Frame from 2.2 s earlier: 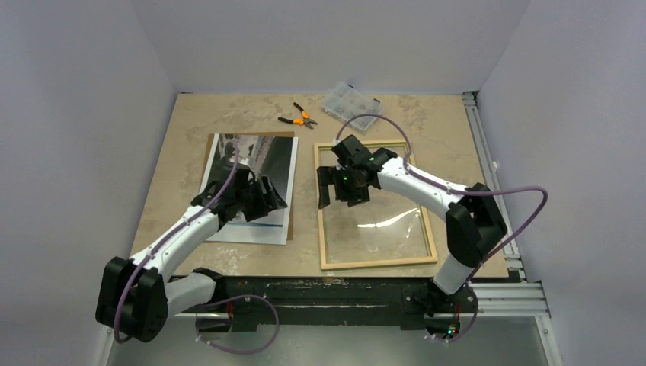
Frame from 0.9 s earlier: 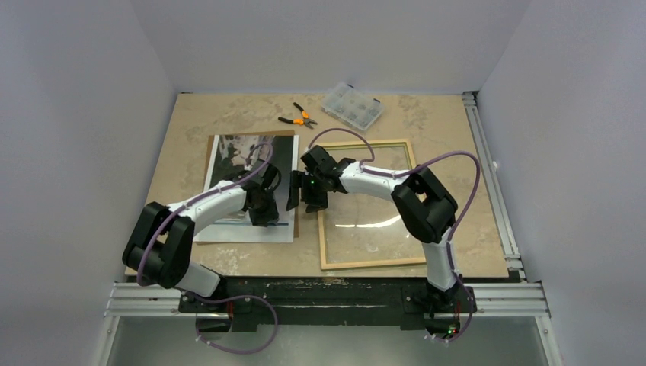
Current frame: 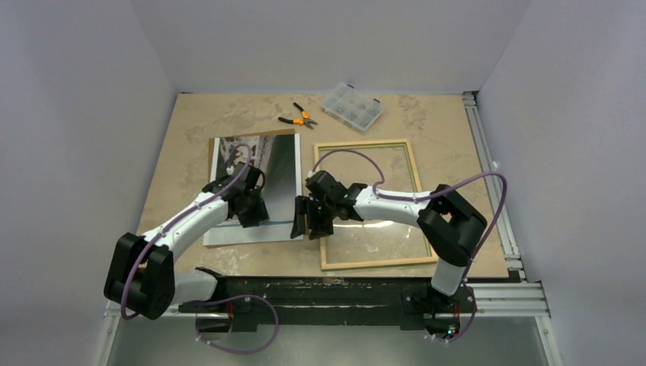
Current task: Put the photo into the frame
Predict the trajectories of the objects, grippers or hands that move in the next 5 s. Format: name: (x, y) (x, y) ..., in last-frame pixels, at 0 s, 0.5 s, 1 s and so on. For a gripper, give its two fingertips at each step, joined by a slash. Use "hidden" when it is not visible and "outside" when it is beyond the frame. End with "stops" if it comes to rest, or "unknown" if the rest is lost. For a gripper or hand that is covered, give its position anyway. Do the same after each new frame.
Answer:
photo print: (255, 188) (255, 188) (255, 188) (255, 188) (256, 188) (256, 187) (263, 188) (277, 189) (367, 140) (379, 167) (342, 202)
robot's left gripper: (261, 223)/(267, 221) (259, 230)/(265, 228) (259, 230)/(265, 228) (259, 230)/(265, 228) (259, 230)/(265, 228) (259, 230)/(264, 228) (259, 230)/(264, 228) (256, 213)/(278, 206) (265, 207)/(286, 200) (270, 206)/(290, 198) (265, 210)/(285, 198)
robot's right gripper: (293, 236)/(308, 237) (290, 237)/(304, 241) (290, 233)/(302, 238) (294, 229)/(305, 235) (288, 229)/(298, 235) (286, 224)/(294, 230) (291, 214)/(293, 216) (307, 193)/(307, 193) (396, 136)/(396, 136) (353, 181)/(353, 181) (306, 225)/(308, 224)

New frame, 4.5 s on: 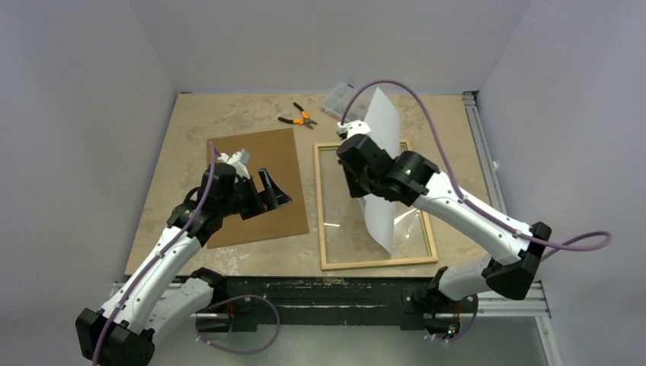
photo print: (380, 170) (339, 205) (336, 211) (335, 212) (336, 211) (336, 210) (337, 210) (338, 210) (339, 210) (346, 209) (355, 209)
robot's left gripper: (270, 206)/(290, 198) (265, 211)/(285, 198) (268, 222)/(285, 210) (283, 224)/(296, 214) (289, 216)/(299, 208) (290, 213)/(298, 207) (291, 213)/(297, 208) (289, 209)/(295, 205) (285, 224)/(295, 215) (300, 225)/(311, 216) (309, 222)/(315, 215)
robot's right gripper: (352, 182)/(352, 182) (305, 226)/(308, 224) (301, 230)/(324, 222) (334, 231)/(354, 234) (328, 232)/(347, 236) (327, 230)/(345, 236) stops

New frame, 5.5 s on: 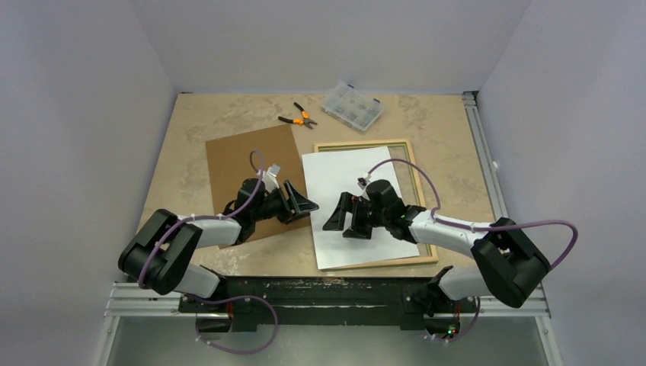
photo print: (359, 207) (359, 207) (360, 207) (365, 201) (375, 200) stops
robot's left gripper: (310, 212)/(317, 207) (304, 219)/(313, 213) (312, 214)/(313, 214) (319, 202)/(319, 202) (331, 200)/(331, 200) (324, 207)/(337, 201) (290, 189)/(313, 184) (244, 206)/(269, 199) (220, 223)/(245, 210) (209, 236)/(230, 218) (216, 232)/(236, 213)
robot's right gripper: (324, 228)/(342, 234) (326, 230)/(344, 236) (326, 228)/(344, 235) (332, 214)/(349, 221) (339, 210)/(356, 217) (340, 210)/(358, 218) (340, 212)/(360, 220) (324, 205)/(346, 212) (277, 197)/(300, 199) (288, 202)/(313, 201) (285, 206)/(310, 204)

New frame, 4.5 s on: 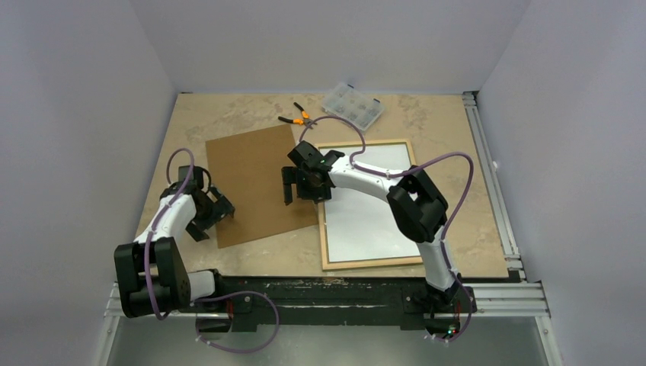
brown backing board: (259, 184) (259, 184) (261, 184) (275, 186) (306, 195) (319, 197) (320, 195) (321, 196) (321, 196) (318, 192) (329, 174)
robot's left gripper: (210, 236)/(231, 217) (216, 232)/(236, 213) (218, 232)/(237, 213) (222, 228)/(240, 211) (255, 229)/(275, 217) (267, 237)/(286, 224) (274, 235)/(289, 224) (270, 237)/(284, 228) (268, 239)/(273, 236) (270, 239)/(276, 236) (269, 230)/(282, 225)
robot's right gripper: (288, 202)/(314, 201) (285, 206)/(310, 204) (284, 207)/(308, 205) (284, 203)/(308, 202) (324, 241)/(349, 241) (347, 218)/(369, 226) (346, 206)/(362, 216) (356, 199)/(375, 208) (351, 205)/(368, 214) (352, 199)/(358, 203) (357, 179)/(357, 179)

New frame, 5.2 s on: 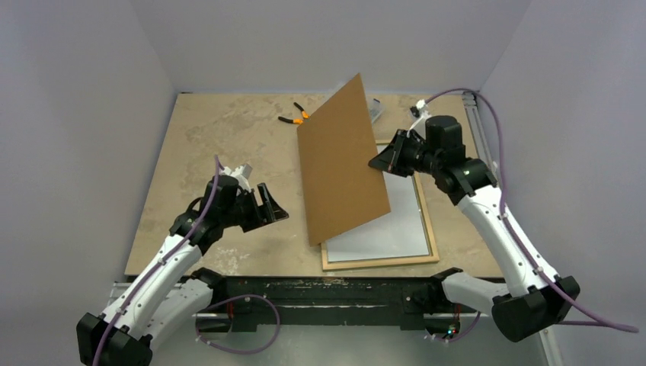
brown backing board: (340, 163) (379, 155) (363, 167) (348, 175) (334, 183) (323, 189) (323, 191) (322, 193) stops
robot's left gripper: (271, 220)/(287, 214) (276, 220)/(293, 214) (279, 221)/(298, 214) (291, 202)/(307, 193) (300, 185)/(312, 173) (297, 188)/(306, 182) (295, 194)/(295, 194) (288, 196)/(288, 196) stops
robot's right gripper: (371, 162)/(371, 162) (404, 153)/(404, 153) (377, 164)/(377, 164) (333, 187)/(348, 185) (320, 191)/(335, 190) (321, 190)/(333, 189) (344, 185)/(358, 190) (400, 189)/(417, 202) (409, 197)/(426, 210) (410, 194)/(422, 204) (416, 194)/(432, 205)

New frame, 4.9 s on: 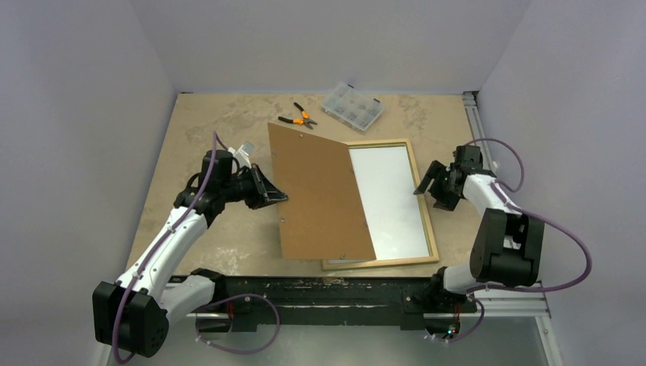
photo print: (373, 202) (361, 205) (335, 213) (331, 221) (330, 221) (329, 222) hidden hidden hidden hidden hidden
brown backing board: (318, 194) (318, 195) (318, 199) (322, 208) (329, 211) (329, 217) (329, 222) (329, 222) (331, 222) (342, 217) (349, 206)
wooden picture frame: (373, 202) (361, 205) (335, 213) (331, 221) (330, 221) (329, 222) (329, 222) (329, 222) (331, 222) (342, 217) (349, 206)
robot's left gripper: (287, 197)/(287, 197) (288, 193)/(288, 193) (286, 200)/(286, 200) (290, 211)/(290, 211) (295, 215)/(295, 215) (293, 221)/(295, 219) (282, 234)/(296, 227) (264, 232)/(291, 227) (273, 234)/(299, 228) (290, 223)/(315, 217) (297, 208)/(322, 203)
robot's right gripper: (416, 193)/(432, 204) (393, 196)/(408, 203) (373, 205)/(386, 213) (371, 211)/(383, 221) (371, 212)/(383, 221) (372, 211)/(384, 220) (369, 214)/(381, 224) (370, 215)/(381, 225) (371, 219)/(383, 228) (381, 224)/(396, 232) (383, 213)/(400, 221)

